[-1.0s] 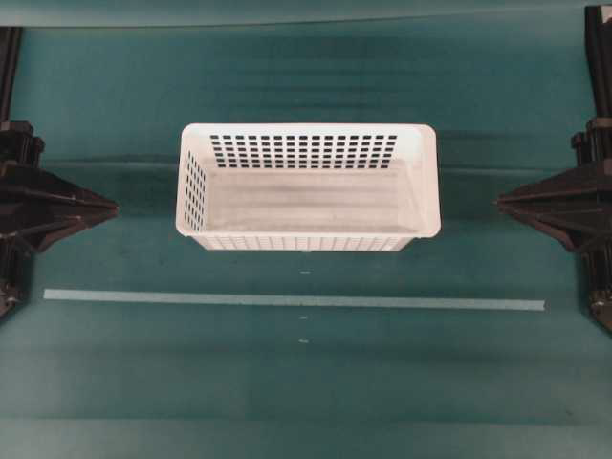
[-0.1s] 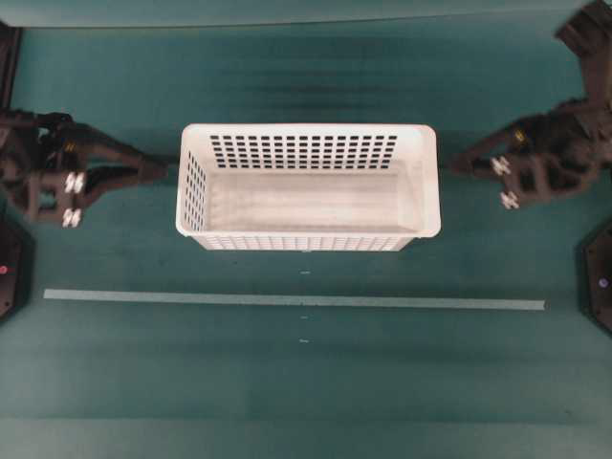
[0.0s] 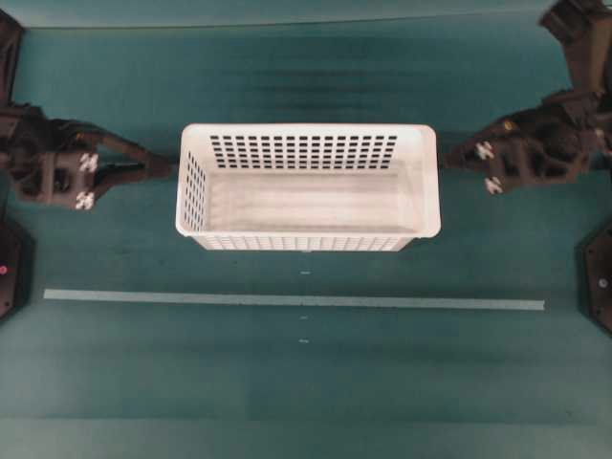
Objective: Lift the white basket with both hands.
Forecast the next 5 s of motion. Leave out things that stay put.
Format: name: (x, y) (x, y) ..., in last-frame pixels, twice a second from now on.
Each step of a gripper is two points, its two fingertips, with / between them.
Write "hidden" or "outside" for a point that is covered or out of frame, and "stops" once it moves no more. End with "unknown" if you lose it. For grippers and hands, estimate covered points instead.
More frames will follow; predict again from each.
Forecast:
robot's left gripper: (174, 165)/(174, 165) (182, 162)/(182, 162) (171, 163)/(172, 163) (158, 160)/(202, 166) (155, 175)/(215, 181) (183, 191)/(241, 195) (190, 191)/(247, 195) (218, 192)/(222, 192) (219, 192)/(222, 192) (216, 187)/(219, 187) (214, 184)/(217, 184)
robot's right gripper: (446, 160)/(446, 160) (448, 158)/(448, 158) (449, 154)/(452, 153) (408, 169)/(472, 158) (390, 173)/(457, 166) (375, 193)/(438, 185) (381, 198)/(443, 195) (407, 200)/(420, 200) (403, 199)/(416, 200) (402, 193)/(415, 194) (404, 193)/(417, 193)

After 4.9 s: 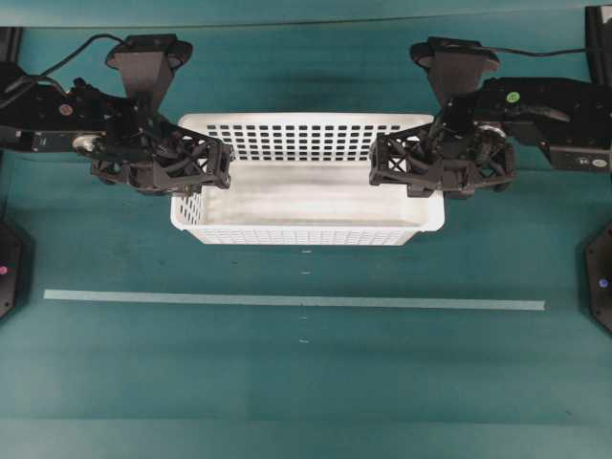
white perforated plastic basket: (307, 179) (308, 204) (307, 245) (307, 271) (305, 278) (306, 280) stops
robot's left gripper: (214, 183)/(217, 183) (215, 211)/(218, 212) (212, 253)/(215, 254) (210, 290)/(213, 290) (208, 290)/(211, 291) (209, 290)/(212, 290) (208, 291)/(215, 292) (188, 286)/(241, 295) (182, 283)/(235, 291) (155, 259)/(197, 269) (144, 235)/(167, 255)
robot's right gripper: (404, 191)/(417, 192) (404, 217)/(417, 217) (406, 263)/(420, 262) (407, 289)/(421, 289) (404, 294)/(417, 293) (404, 295)/(418, 294) (401, 297)/(414, 296) (373, 297)/(435, 295) (389, 284)/(453, 283) (404, 246)/(465, 244) (397, 220)/(435, 197)

